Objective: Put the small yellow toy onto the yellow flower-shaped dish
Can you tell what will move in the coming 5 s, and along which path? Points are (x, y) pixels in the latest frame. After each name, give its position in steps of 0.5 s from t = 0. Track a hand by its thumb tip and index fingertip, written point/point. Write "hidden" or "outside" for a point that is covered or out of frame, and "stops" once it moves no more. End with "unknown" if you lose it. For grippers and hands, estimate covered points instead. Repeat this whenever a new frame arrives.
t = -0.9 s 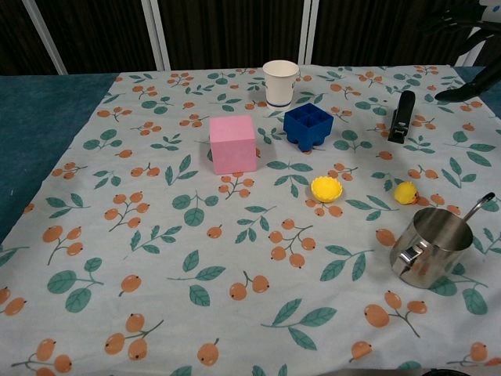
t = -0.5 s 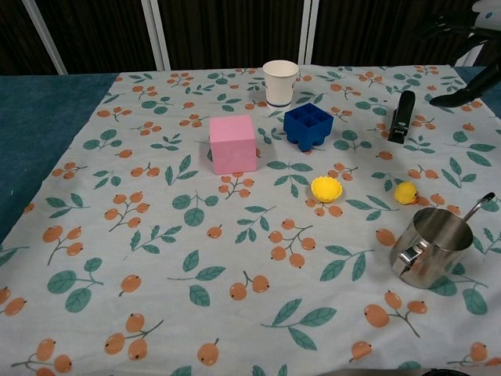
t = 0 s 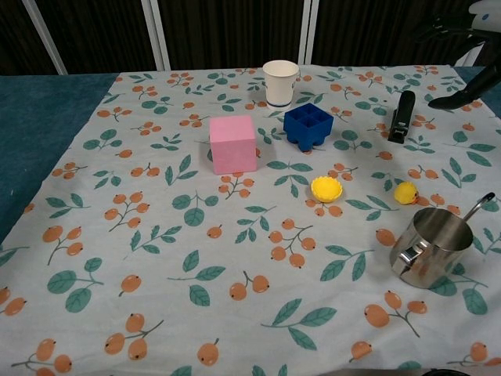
small yellow toy: (406, 193) (406, 193) (406, 193) (406, 193) (406, 193) (406, 193) (406, 193) (402, 188) (375, 156) (348, 168) (336, 180)
five-fingered robot hand: (429, 104)/(410, 37) (437, 115)/(409, 52) (439, 156)/(407, 109) (424, 192)/(401, 161) (409, 198)/(394, 173) (404, 201)/(394, 182) (403, 201)/(395, 186) (399, 196)/(392, 182) (372, 166)/(366, 151) (345, 177)/(338, 163) (332, 190)/(325, 175)

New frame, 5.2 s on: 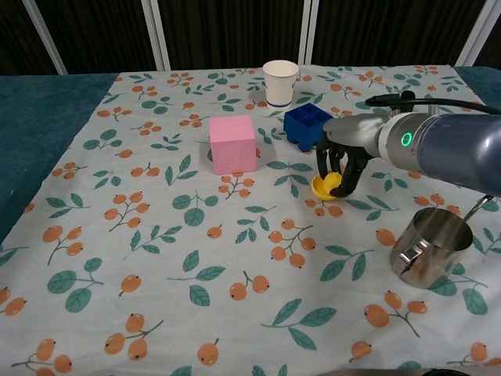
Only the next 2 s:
small yellow toy: (334, 183) (325, 178) (320, 177) stops
five-fingered robot hand: (330, 193)/(323, 178) (321, 188)/(314, 172) (321, 186)/(310, 165) (344, 175)/(325, 138) (413, 117)/(387, 70)

